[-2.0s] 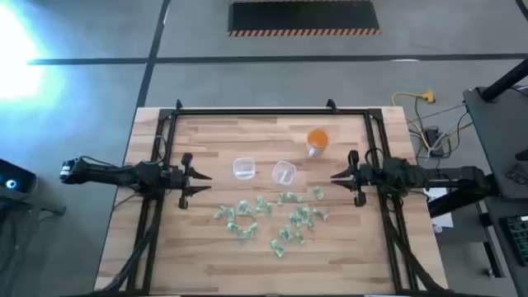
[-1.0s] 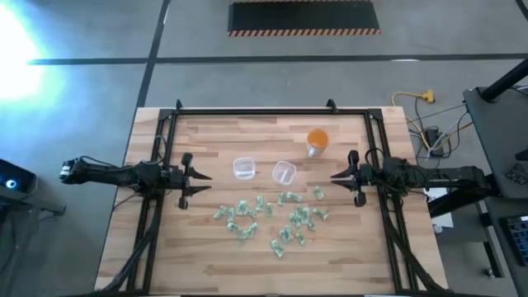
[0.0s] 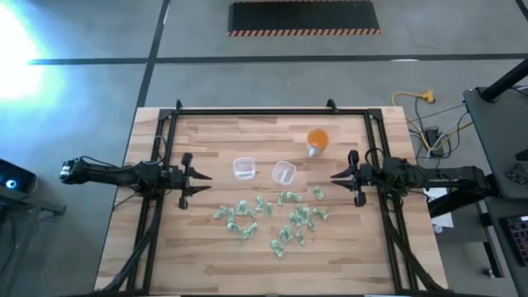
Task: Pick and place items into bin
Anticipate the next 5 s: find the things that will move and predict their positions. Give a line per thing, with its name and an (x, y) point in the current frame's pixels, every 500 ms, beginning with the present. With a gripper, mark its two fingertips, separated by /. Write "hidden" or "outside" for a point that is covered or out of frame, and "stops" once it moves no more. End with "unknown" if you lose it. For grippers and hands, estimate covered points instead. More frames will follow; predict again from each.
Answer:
robot's left gripper: (213, 181)/(212, 187) (213, 181)/(212, 187) (213, 181)/(212, 187) (213, 181)/(212, 187) (210, 174)/(210, 181) (197, 163)/(197, 170) (196, 156)/(196, 164) (239, 186)/(237, 193) (226, 195)/(225, 201) (218, 207)/(219, 213) (217, 209)/(218, 214)
robot's right gripper: (331, 181)/(330, 178) (331, 181)/(330, 178) (332, 178)/(331, 176) (338, 171)/(338, 169) (342, 171)/(342, 168) (350, 166)/(349, 163) (346, 160)/(345, 157) (322, 174)/(321, 171) (314, 181)/(313, 178) (310, 185)/(310, 182) (310, 185)/(309, 182)

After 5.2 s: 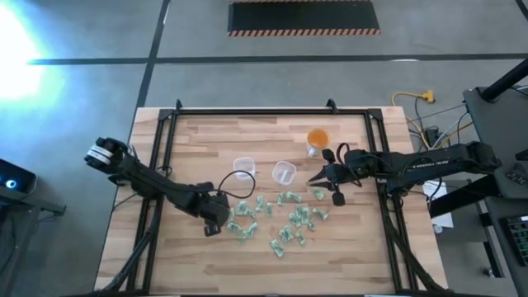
robot's left gripper: (218, 209)/(218, 215) (219, 214)/(220, 220) (218, 215)/(218, 215) (231, 179)/(231, 179) (242, 162)/(242, 162) (242, 162)/(243, 166) (243, 164)/(245, 171) (243, 172)/(244, 180) (240, 176)/(240, 184) stops
robot's right gripper: (310, 185)/(309, 182) (310, 185)/(309, 182) (310, 185)/(309, 182) (309, 185)/(309, 182) (310, 185)/(309, 182) (310, 185)/(309, 182) (318, 192)/(318, 189) (323, 188)/(323, 186) (321, 193)/(322, 189) (316, 195)/(317, 187) (316, 195)/(316, 189)

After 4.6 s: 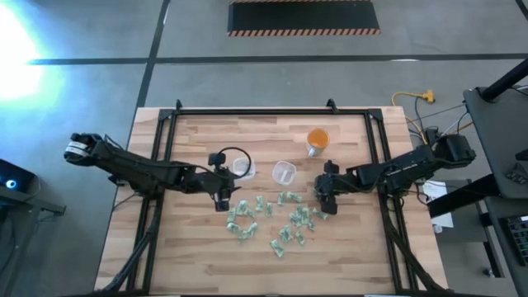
green wrapped candy: (318, 193) hidden hidden hidden (286, 176) (284, 172) stops
robot's left gripper: (240, 177)/(240, 185) (240, 177)/(240, 185) (240, 177)/(240, 185) (240, 177)/(240, 185) (240, 176)/(240, 185) (240, 176)/(240, 185) (240, 176)/(240, 185) (240, 176)/(241, 185) (238, 186)/(238, 194) (239, 198)/(239, 206) (240, 203)/(241, 210)
robot's right gripper: (316, 196)/(317, 188) (315, 193)/(316, 189) (313, 190)/(313, 190) (299, 187)/(299, 187) (286, 177)/(286, 176) (279, 171)/(279, 171) (284, 169)/(284, 169) (285, 172)/(286, 167) (283, 176)/(283, 169) (285, 188)/(284, 181) (286, 190)/(286, 184)

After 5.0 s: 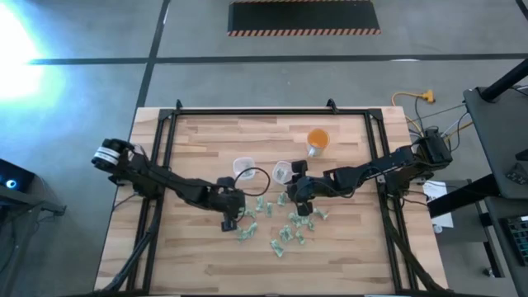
green wrapped candy: (242, 208) (242, 208) (242, 208) (243, 202) (243, 195) (244, 189) (245, 179) (247, 170) stops
robot's left gripper: (240, 203)/(241, 210) (240, 203)/(241, 210) (241, 204)/(241, 211) (241, 207)/(241, 207) (242, 206)/(242, 206) (244, 186)/(244, 186) (242, 166)/(242, 166) (242, 164)/(242, 164) (242, 161)/(243, 167) stops
robot's right gripper: (286, 190)/(286, 184) (287, 191)/(286, 185) (288, 191)/(287, 185) (288, 191)/(288, 186) (288, 190)/(288, 186) (288, 190)/(288, 186) (288, 190)/(288, 186) (288, 190)/(288, 186) (288, 192)/(288, 188) (297, 199)/(296, 195) (297, 200)/(297, 196)

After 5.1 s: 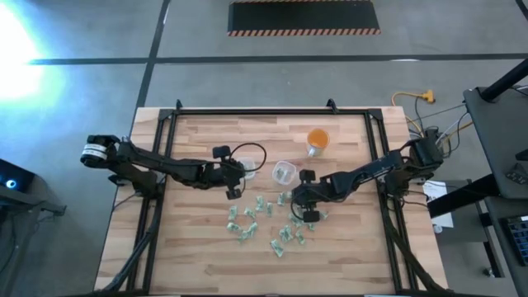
green wrapped candy: (294, 197) (294, 197) (294, 197) (292, 187) (289, 176) (286, 170) (285, 173) stops
robot's left gripper: (241, 165)/(243, 171) (241, 165)/(242, 171) (241, 165)/(242, 171) (241, 165)/(243, 171) (241, 165)/(243, 171) (241, 165)/(243, 171) (241, 165)/(243, 171) (241, 165)/(243, 171) (242, 167)/(243, 173) (236, 203)/(235, 210) (236, 210)/(236, 216)
robot's right gripper: (297, 200)/(297, 197) (297, 197)/(297, 196) (297, 197)/(297, 197) (295, 191)/(295, 191) (289, 172)/(289, 172) (286, 169)/(286, 169) (286, 172)/(286, 172) (289, 172)/(290, 170) (288, 175)/(288, 169) (296, 198)/(295, 193) (301, 204)/(300, 201)

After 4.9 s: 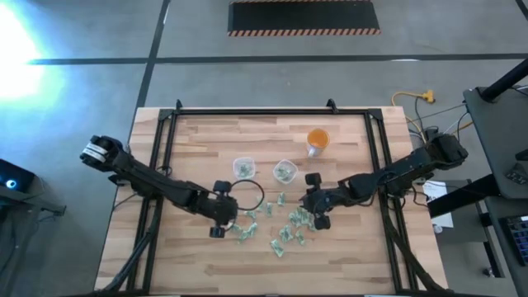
robot's left gripper: (236, 210)/(235, 216) (235, 209)/(235, 214) (232, 209)/(234, 214) (229, 208)/(230, 212) (230, 208)/(230, 208) (241, 193)/(241, 194) (241, 161)/(241, 161) (242, 164)/(242, 164) (242, 161)/(243, 165) (246, 161)/(247, 166) (247, 168)/(248, 173)
robot's right gripper: (301, 205)/(300, 201) (301, 204)/(300, 201) (301, 204)/(300, 201) (301, 204)/(300, 201) (301, 204)/(300, 201) (300, 204)/(300, 201) (300, 204)/(300, 201) (300, 204)/(300, 201) (300, 204)/(299, 201) (303, 204)/(302, 201) (315, 211)/(315, 208)

